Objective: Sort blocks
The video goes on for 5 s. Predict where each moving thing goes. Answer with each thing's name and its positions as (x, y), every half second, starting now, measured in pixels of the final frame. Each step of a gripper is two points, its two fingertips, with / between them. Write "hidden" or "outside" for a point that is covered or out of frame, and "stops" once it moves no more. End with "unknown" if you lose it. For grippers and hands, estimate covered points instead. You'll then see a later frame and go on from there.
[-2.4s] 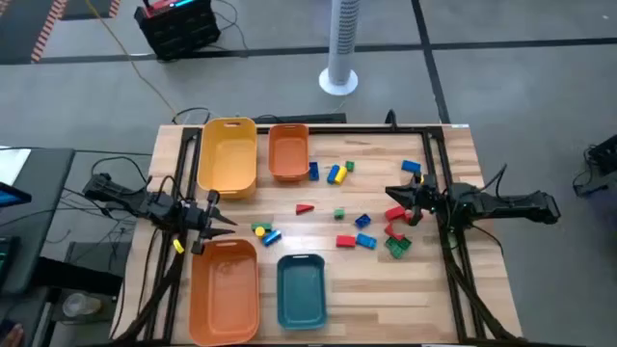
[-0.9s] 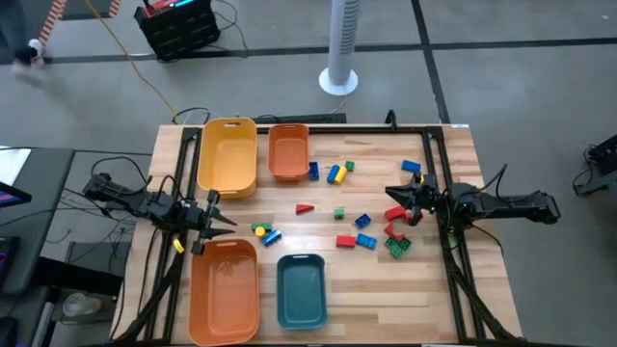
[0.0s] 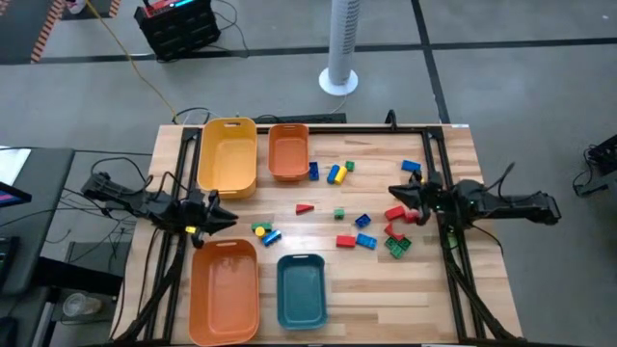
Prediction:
robot's left gripper: (239, 217)/(237, 222) (241, 208)/(241, 213) (265, 197)/(265, 201) (290, 192)/(291, 202) (304, 188)/(304, 200) (314, 187)/(313, 199) (308, 201)/(306, 212) (306, 208)/(305, 214) (305, 196)/(304, 199) (252, 167)/(253, 169) (237, 165)/(242, 174)
robot's right gripper: (389, 191)/(389, 189) (373, 211)/(372, 208) (347, 202)/(348, 198) (350, 203)/(354, 192) (354, 206)/(358, 195) stops

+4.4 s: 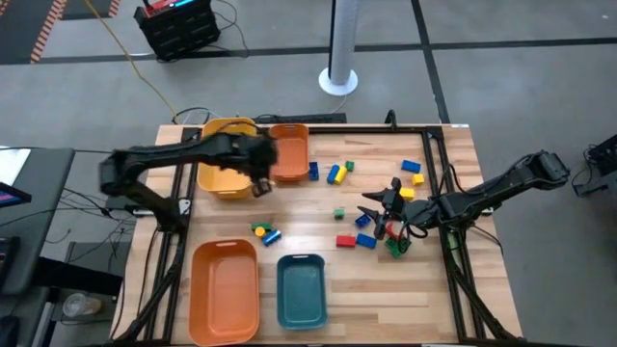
robot's left gripper: (262, 168)/(263, 171) (238, 167)/(242, 173) (240, 153)/(245, 167) (226, 157)/(232, 172) (249, 178)/(246, 193) (271, 202)/(265, 218) (274, 209)/(269, 225) (275, 212)/(273, 228) (265, 218)/(264, 233) (258, 224)/(258, 238) (257, 225)/(256, 238)

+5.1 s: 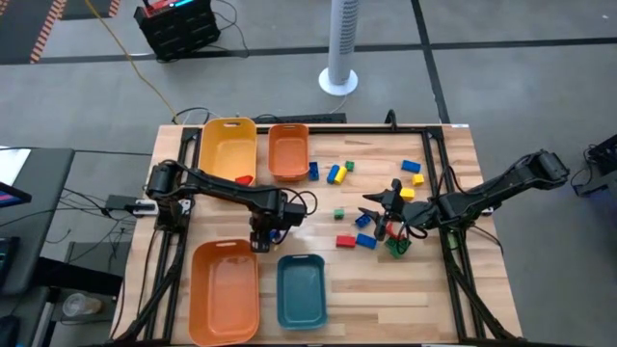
yellow cylinder block: hidden hidden hidden (282, 177) (286, 165) (292, 150) (294, 146) (290, 158) (288, 172) stops
robot's left gripper: (256, 226)/(255, 237) (258, 223)/(258, 231) (273, 196)/(272, 204) (276, 188)/(277, 196) (285, 155)/(288, 162) (288, 147)/(291, 155) (291, 143)/(294, 150) (287, 145)/(291, 155) (290, 146)/(293, 158) (293, 162)/(296, 175) (290, 156)/(294, 169)
robot's right gripper: (358, 208)/(363, 196) (358, 208)/(363, 196) (360, 195)/(367, 184) (353, 187)/(360, 177) (327, 200)/(334, 189) (349, 174)/(359, 162) (349, 148)/(358, 140) (347, 145)/(356, 136) (343, 176)/(350, 164) (334, 196)/(342, 185) (337, 195)/(341, 186)

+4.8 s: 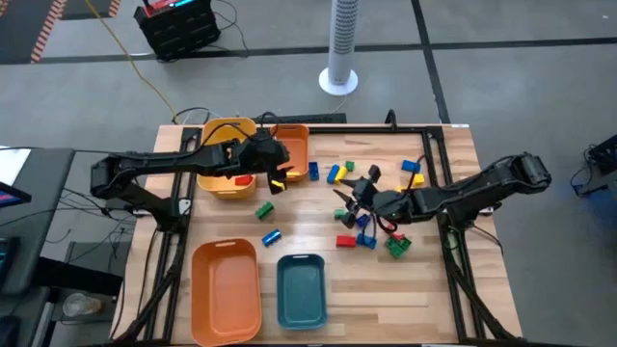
red rectangular block: (346, 241) (346, 241) (346, 241) (346, 241) hidden hidden (335, 149) (331, 146) (326, 142) (326, 140) (316, 135)
robot's left gripper: (290, 154)/(294, 167) (294, 171)/(296, 185) (295, 193)/(295, 208) (272, 194)/(273, 209) (262, 174)/(266, 188) (258, 150)/(263, 164) (261, 134)/(267, 146) (262, 120)/(269, 132) (263, 124)/(270, 134) (265, 125)/(272, 136) (261, 117)/(270, 127)
robot's right gripper: (333, 189)/(338, 180) (347, 201)/(352, 189) (354, 241)/(358, 225) (344, 245)/(346, 229) (339, 238)/(340, 226) (335, 214)/(335, 208) (331, 159)/(332, 153) (321, 143)/(321, 137) (320, 139)/(320, 134) (320, 141)/(321, 135) (311, 130)/(311, 124)

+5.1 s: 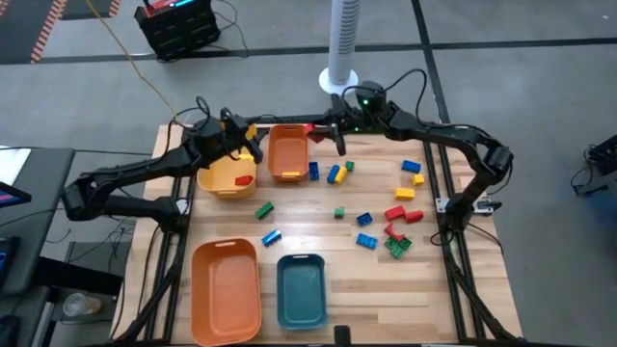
red rectangular block: (313, 133) (313, 133) (290, 129) (281, 134) (273, 138) (267, 144) (265, 145) (250, 147) (238, 152) (230, 160) (225, 170)
robot's left gripper: (261, 118)/(270, 128) (261, 115)/(269, 125) (255, 112)/(264, 120) (263, 126)/(269, 135) (267, 141)/(271, 152) (274, 142)/(278, 158) (274, 143)/(276, 151) (256, 144)/(259, 151) (235, 151)/(240, 156) (232, 165)/(237, 170) (233, 159)/(244, 171)
robot's right gripper: (309, 131)/(309, 125) (309, 131)/(309, 126) (285, 128)/(285, 123) (277, 134)/(276, 128) (269, 138)/(269, 131) (262, 145)/(262, 139) (264, 147)/(264, 141) (272, 153)/(273, 137) (306, 175)/(309, 159) (319, 198)/(323, 183) (319, 198)/(323, 182)

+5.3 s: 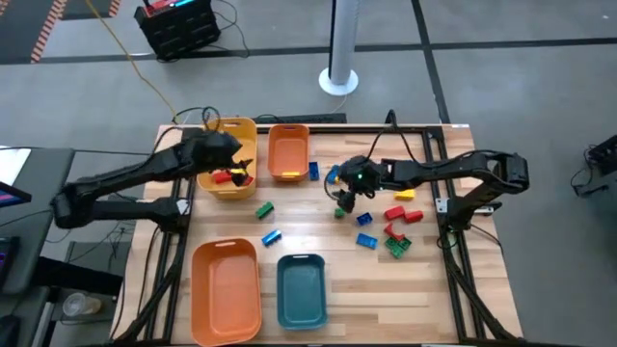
small green block: (339, 213) (339, 213) hidden hidden hidden hidden (308, 279) stops
robot's left gripper: (244, 146)/(253, 159) (251, 149)/(259, 164) (254, 157)/(261, 173) (255, 158)/(261, 175) (257, 163)/(263, 180) (259, 164)/(265, 181) (260, 168)/(266, 183) (258, 177)/(263, 193) (260, 175)/(264, 192) (261, 170)/(265, 187) (261, 169)/(266, 187)
robot's right gripper: (332, 197)/(339, 184) (336, 218)/(339, 202) (336, 220)/(338, 210) (324, 230)/(324, 225) (304, 273)/(303, 268) (304, 278)/(302, 260) (308, 240)/(309, 224) (360, 236)/(367, 222) (393, 248)/(405, 238) (398, 244)/(410, 236) (388, 232)/(399, 222)

